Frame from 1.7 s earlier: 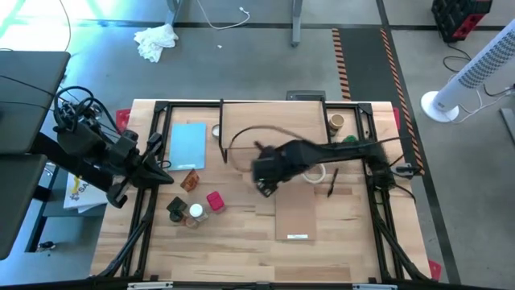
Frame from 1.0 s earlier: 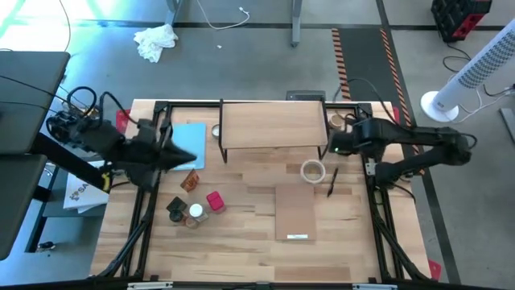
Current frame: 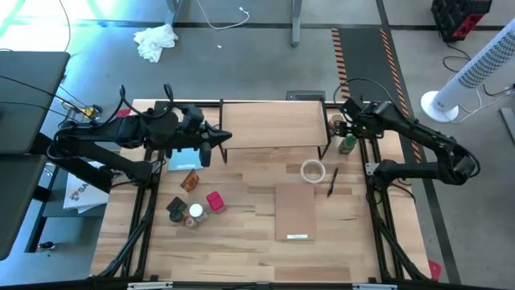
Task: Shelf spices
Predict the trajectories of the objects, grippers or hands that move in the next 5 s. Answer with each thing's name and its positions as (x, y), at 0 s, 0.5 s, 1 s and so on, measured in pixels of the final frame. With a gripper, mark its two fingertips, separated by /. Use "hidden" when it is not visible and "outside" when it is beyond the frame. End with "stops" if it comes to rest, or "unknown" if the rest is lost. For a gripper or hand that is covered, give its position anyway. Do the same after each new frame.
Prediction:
green-lidded spice jar: (348, 144) (347, 144) (347, 144) (346, 144) (344, 144) (343, 143) (346, 139) (331, 120) (265, 161) hidden hidden
robot's left gripper: (232, 135)/(232, 135) (231, 139)/(231, 139) (230, 144)/(230, 144) (230, 145)/(230, 145) (230, 147)/(230, 147) (230, 147)/(230, 147) (227, 138)/(227, 138) (198, 111)/(198, 111) (190, 109)/(190, 109) (175, 126)/(175, 126) (174, 124)/(174, 124)
robot's right gripper: (342, 134)/(357, 135) (342, 139)/(357, 138) (337, 154)/(351, 155) (341, 138)/(356, 138) (339, 147)/(350, 140) (343, 150)/(353, 144) (346, 150)/(354, 147) (336, 119)/(343, 117) (268, 160)/(269, 153) (240, 206)/(243, 197) (244, 202)/(249, 194)

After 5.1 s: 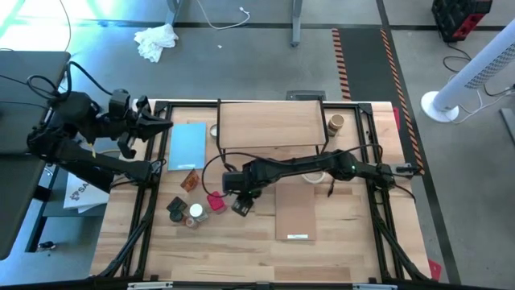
green-lidded spice jar: hidden hidden hidden (249, 196) (247, 196) (242, 196) (233, 196) (229, 196) stops
robot's left gripper: (175, 124)/(175, 124) (182, 126)/(182, 126) (183, 127)/(183, 127) (183, 127)/(183, 127) (183, 127)/(183, 127) (183, 126)/(183, 126) (183, 125)/(183, 125) (183, 126)/(183, 126) (183, 128)/(183, 128) (196, 132)/(196, 132) (239, 123)/(239, 123)
robot's right gripper: (245, 202)/(251, 193) (248, 204)/(254, 193) (245, 198)/(250, 185) (267, 192)/(270, 183) (263, 195)/(263, 195) (250, 198)/(250, 198) (235, 196)/(235, 196) (226, 204)/(226, 204) (280, 188)/(280, 188) (335, 139)/(335, 139) (339, 122)/(341, 121)

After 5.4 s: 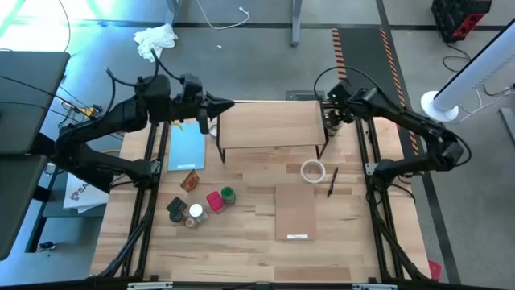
robot's right gripper: (333, 120)/(345, 116) (329, 120)/(343, 117) (329, 117)/(343, 116) (332, 119)/(346, 117) (327, 119)/(341, 119) (327, 117)/(341, 117) (328, 120)/(342, 120) stops

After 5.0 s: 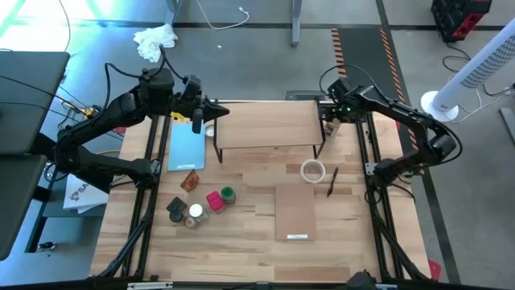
tan-lidded spice canister: (332, 125) (344, 126) (333, 101) (292, 134) (257, 169) (243, 191) (240, 201) (237, 210) stops
robot's left gripper: (229, 111)/(229, 111) (229, 111)/(229, 111) (226, 109)/(226, 109) (224, 106)/(224, 106) (195, 106)/(195, 106) (174, 110)/(174, 110) (175, 111)/(175, 111) (179, 111)/(179, 111) (179, 110)/(179, 110) (200, 117)/(200, 117) (201, 117)/(201, 117)
robot's right gripper: (330, 123)/(342, 124) (340, 121)/(352, 122) (339, 99)/(347, 103) (312, 112)/(312, 111) (271, 171)/(273, 164) (240, 198)/(245, 187) (242, 211)/(246, 199) (235, 216)/(239, 201) (251, 189)/(255, 173) (296, 192)/(296, 191) (299, 212)/(299, 212)

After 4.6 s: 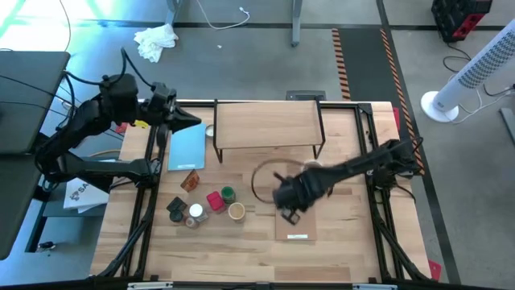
brown notebook: (295, 212) (295, 212) (320, 227) (334, 228) (328, 209) (330, 204) stops
black pen: (332, 182) (332, 182) (336, 181) (339, 181) (340, 178) (339, 171) hidden hidden hidden hidden (336, 157)
robot's left gripper: (201, 120)/(201, 120) (202, 115)/(202, 115) (207, 118)/(207, 118) (208, 119)/(208, 119) (208, 118)/(208, 118) (208, 116)/(208, 116) (209, 114)/(209, 114) (209, 111)/(209, 111) stops
robot's right gripper: (300, 204)/(301, 204) (299, 210)/(299, 210) (336, 237)/(336, 237) (354, 234)/(354, 234) (347, 211)/(347, 211) (346, 190)/(346, 190) (321, 163)/(321, 163) (342, 170)/(342, 170) (339, 174)/(339, 174) (341, 175)/(341, 175) (341, 164)/(341, 164)

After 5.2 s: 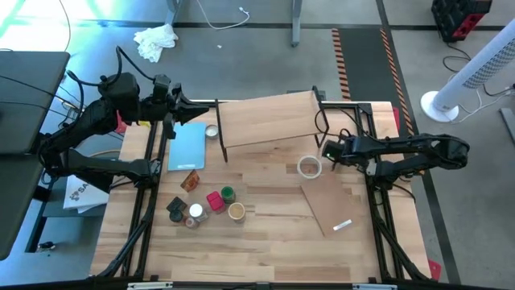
brown notebook: (330, 204) (330, 204) (330, 204) (330, 204) (330, 204) (330, 204) (334, 210) stops
white tape roll: (309, 167) (309, 167) (309, 167) (309, 167) (309, 167) (309, 167) (331, 168) (342, 168) stops
robot's left gripper: (209, 108)/(209, 108) (210, 115)/(210, 115) (210, 117)/(210, 117) (210, 117)/(210, 117) (210, 116)/(210, 116) (210, 123)/(210, 123) (210, 124)/(210, 124) (210, 125)/(210, 125) (210, 116)/(210, 116) (199, 92)/(199, 92) (218, 87)/(218, 87)
robot's right gripper: (340, 157)/(340, 157) (338, 139)/(338, 139) (333, 169)/(333, 169) (333, 170)/(333, 170) (337, 154)/(337, 154) (311, 165)/(311, 165) (325, 171)/(325, 171) (336, 159)/(336, 159) (342, 122)/(342, 122) (331, 111)/(331, 111) (324, 114)/(324, 114)

